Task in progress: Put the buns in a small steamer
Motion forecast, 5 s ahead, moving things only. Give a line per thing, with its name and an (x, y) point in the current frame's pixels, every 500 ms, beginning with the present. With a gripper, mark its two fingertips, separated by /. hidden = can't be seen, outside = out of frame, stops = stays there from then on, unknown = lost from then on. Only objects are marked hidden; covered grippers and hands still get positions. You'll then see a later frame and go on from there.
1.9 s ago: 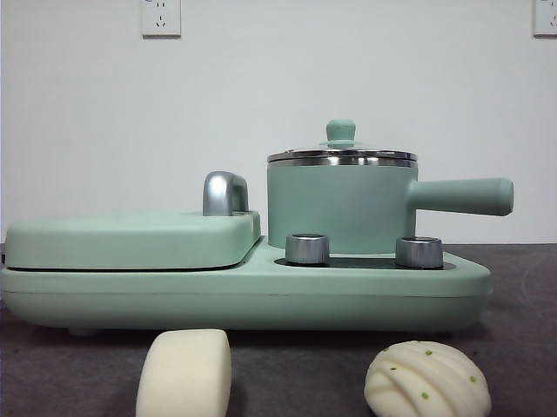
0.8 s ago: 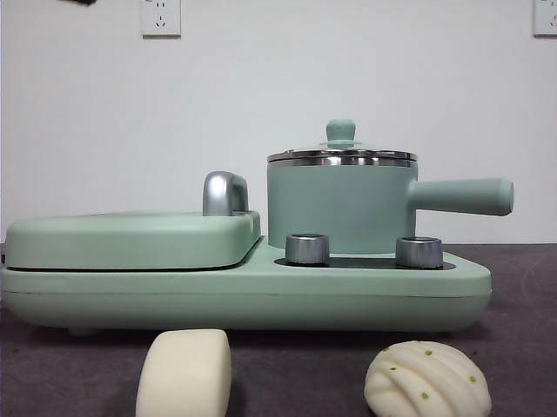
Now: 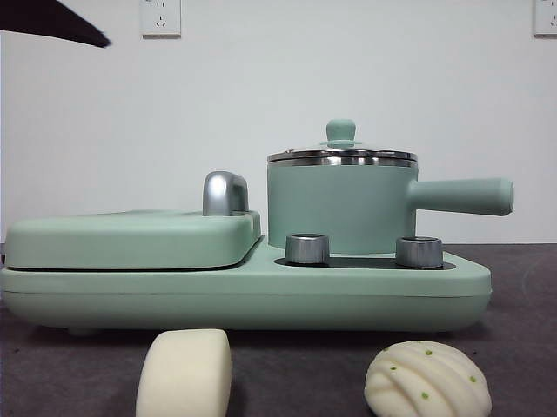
glass lid with green knob: (342, 149) (342, 149) (342, 149) (342, 149) (341, 147) (334, 130) (273, 83) (189, 63) (150, 58) stops
plain white rectangular bun: (184, 378) (184, 378) (184, 378) (184, 378) (184, 378) (184, 378) (184, 378) (184, 378) (184, 378) (201, 375) (237, 212)
left gripper: (105, 46)/(111, 42) (204, 70)/(245, 22) (277, 111)/(329, 71) (315, 135)/(371, 106) (328, 140)/(360, 130) (322, 116)/(348, 111) (260, 66)/(286, 62) (178, 45)/(203, 43) (139, 41)/(165, 39) stops
right gripper: outside outside outside outside outside outside (450, 80)/(457, 85) (248, 196)/(346, 213) (129, 347)/(279, 343) (165, 369)/(243, 352) (211, 204)/(262, 195)

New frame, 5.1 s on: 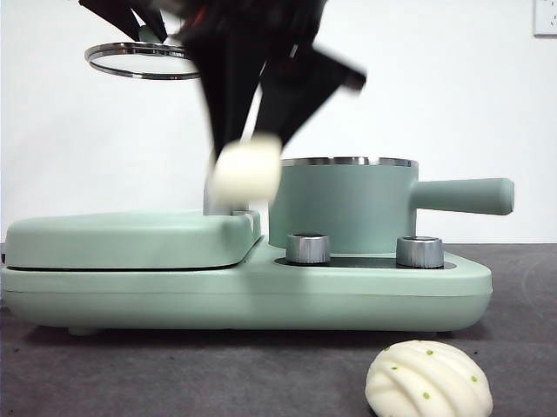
plain white rectangular bun: (245, 169) (315, 89) (330, 146) hidden hidden hidden hidden hidden hidden hidden hidden
right gripper: (220, 162)/(270, 155) (298, 79)/(332, 76) (314, 158)/(344, 153) (311, 186)/(345, 184) (293, 177)/(352, 184) (290, 126)/(355, 141) (322, 56)/(390, 77) (364, 21)/(432, 49) (442, 112)/(517, 142) (442, 246)/(524, 255) (406, 353)/(498, 333)

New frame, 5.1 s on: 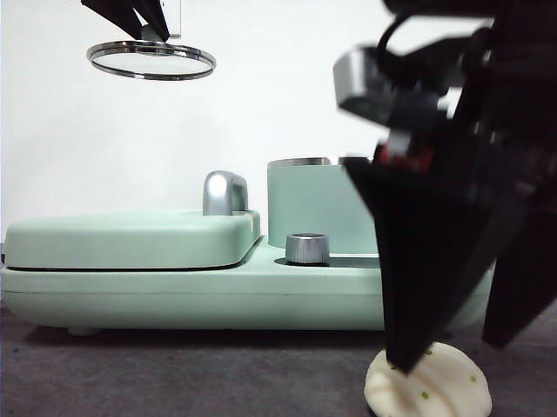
glass lid with green knob: (151, 58) (151, 58) (151, 58) (151, 58) (152, 60) (152, 62) (152, 63) (152, 63) (152, 63) (153, 63) (169, 61)
round swirled bun with green specks: (427, 384) (428, 383) (418, 333) (369, 131) (353, 107) (352, 149) hidden hidden hidden hidden hidden
left gripper: (141, 40)/(167, 39) (141, 40)/(167, 39) (141, 40)/(167, 39) (141, 40)/(167, 39) (141, 42)/(167, 41) (142, 45)/(168, 43) (142, 45)/(168, 43) (142, 45)/(168, 43) (142, 45)/(168, 43) (143, 45)/(169, 43) (158, 42)/(185, 40)
right gripper: (400, 372)/(494, 347) (403, 401)/(469, 372) (405, 343)/(454, 318) (354, 127)/(402, 120) (341, 104)/(378, 102) (344, 162)/(376, 158) (349, 192)/(388, 190) (342, 176)/(398, 176) (352, 99)/(408, 102) outside outside

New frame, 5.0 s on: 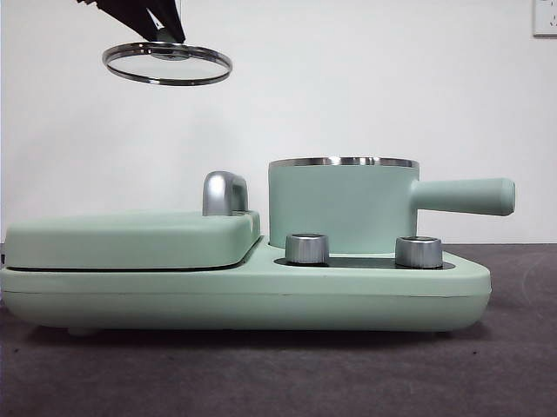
glass lid with green knob: (167, 62) (215, 54) (278, 54) (323, 91) (339, 132) (346, 145) stops
left gripper: (156, 43)/(183, 41) (201, 31)/(229, 30) (263, 26)/(293, 26) (307, 66)/(338, 65) (324, 114)/(355, 111) (332, 134)/(359, 130) (334, 136)/(361, 133) (322, 138)/(359, 125) (298, 139)/(353, 109) outside outside

